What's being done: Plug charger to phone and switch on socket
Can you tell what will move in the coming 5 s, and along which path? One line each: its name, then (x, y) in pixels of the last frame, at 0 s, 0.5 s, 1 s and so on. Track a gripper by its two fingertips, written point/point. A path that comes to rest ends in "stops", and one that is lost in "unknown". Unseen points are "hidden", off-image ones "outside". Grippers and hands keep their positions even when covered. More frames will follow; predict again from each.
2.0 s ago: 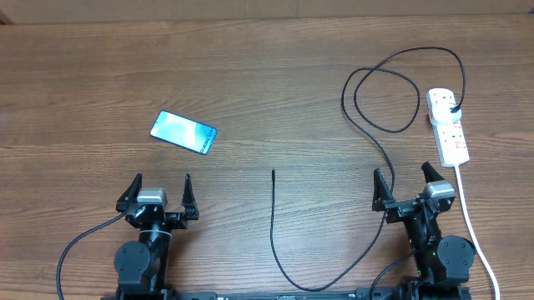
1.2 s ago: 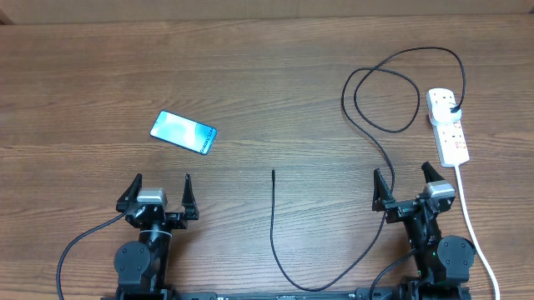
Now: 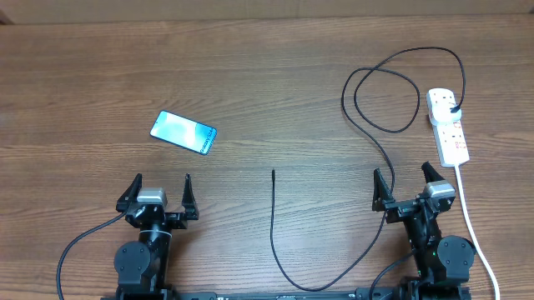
robot's left gripper: (142, 176)/(187, 176) (142, 176)/(187, 176) (142, 176)/(187, 176) (142, 176)/(187, 176) (142, 176)/(187, 176) (142, 181)/(187, 181) (135, 168)/(182, 169) (139, 150)/(185, 150) (151, 159)/(193, 158) stops

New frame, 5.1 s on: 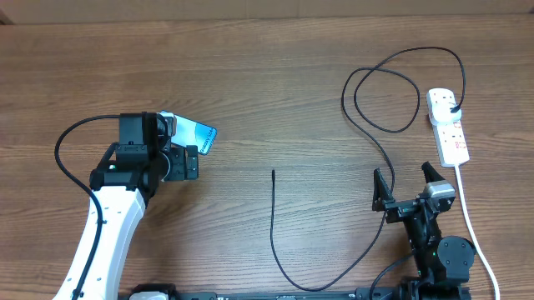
robot's left gripper: (152, 159)/(193, 159) (152, 159)/(193, 159) (152, 159)/(193, 158) (152, 159)/(193, 159) (152, 159)/(193, 158) (152, 159)/(193, 159) (152, 163)/(193, 161) (153, 155)/(194, 150) (160, 146)/(199, 138) (161, 144)/(200, 134) (160, 134)/(194, 110)

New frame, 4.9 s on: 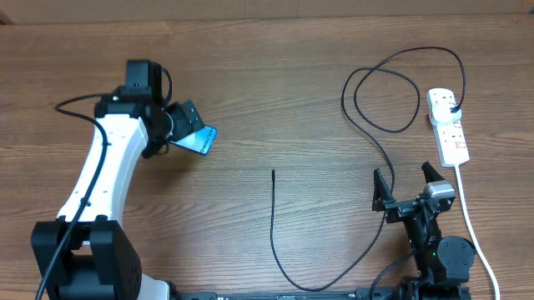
robot's left gripper: (161, 143)/(196, 122) (162, 119)/(192, 88) (169, 141)/(196, 114) (171, 139)/(194, 109) (169, 138)/(192, 109) (174, 145)/(196, 118) (175, 146)/(197, 119) (174, 147)/(196, 120) (173, 150)/(192, 122) (173, 147)/(191, 118) (176, 146)/(193, 116)

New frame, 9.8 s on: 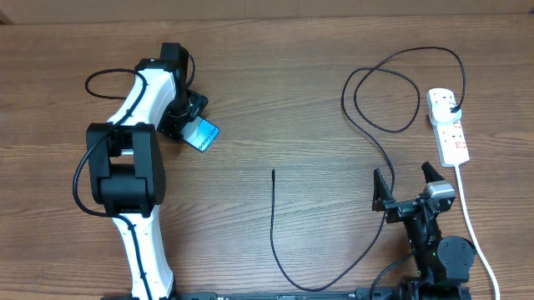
blue-screen smartphone: (189, 127) (189, 127) (189, 127) (189, 127) (192, 126) (213, 115) (234, 104) (249, 96) (255, 91) stops
robot's left gripper: (181, 139)/(198, 115) (182, 137)/(197, 116) (182, 137)/(197, 116) (182, 137)/(197, 116) (185, 135)/(201, 114) (206, 121)/(219, 98) (234, 114)/(244, 87) (249, 107)/(255, 77) (255, 101)/(258, 70) stops

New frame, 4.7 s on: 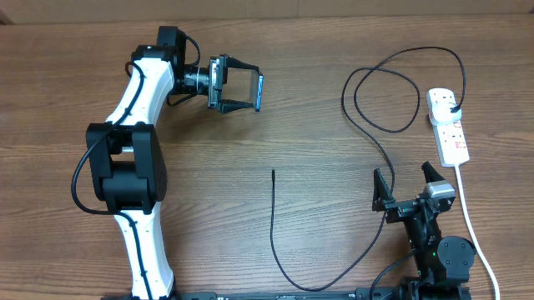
blue-screen smartphone: (256, 90) (256, 90) (256, 90) (256, 90) (256, 90) (255, 93) (251, 101) (244, 109) (232, 120) (227, 124) (227, 124)
robot's left gripper: (255, 100)/(258, 69) (255, 100)/(258, 69) (255, 100)/(258, 69) (255, 100)/(258, 69) (255, 100)/(258, 69) (255, 100)/(258, 69) (251, 108)/(256, 78) (238, 126)/(247, 99) (224, 137)/(236, 112) stops

